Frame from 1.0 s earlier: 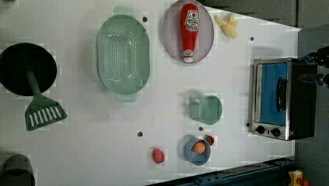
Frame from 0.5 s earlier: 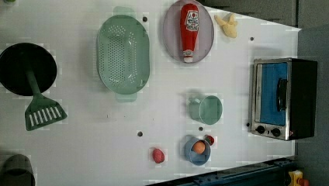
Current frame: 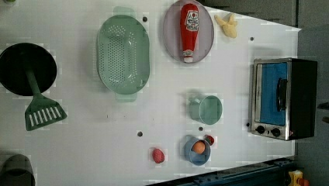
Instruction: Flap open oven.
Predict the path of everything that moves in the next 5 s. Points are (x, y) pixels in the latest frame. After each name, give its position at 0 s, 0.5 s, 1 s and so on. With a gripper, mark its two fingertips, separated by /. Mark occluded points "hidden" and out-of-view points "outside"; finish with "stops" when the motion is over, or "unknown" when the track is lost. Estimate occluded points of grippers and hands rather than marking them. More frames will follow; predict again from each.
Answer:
blue oven door with black handle: (272, 94) (272, 94) (272, 94) (272, 94) (272, 94) (272, 94) (272, 94) (266, 94) (259, 93) (251, 93) (248, 93)
robot gripper: (317, 107)/(323, 119) (302, 113)/(306, 118) (311, 114)/(313, 117) (312, 100)/(312, 103) (295, 98)/(295, 100) (285, 96)/(285, 99) (281, 95)/(281, 98) (269, 95)/(269, 97) (252, 94)/(252, 97) (236, 94)/(236, 97) (230, 87)/(231, 89)

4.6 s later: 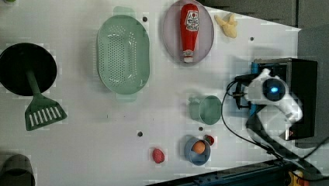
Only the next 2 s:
robot gripper: (234, 94)/(234, 97) (230, 86)/(230, 88) (226, 77)/(227, 80) (259, 72)/(261, 75) (302, 79)/(304, 84)

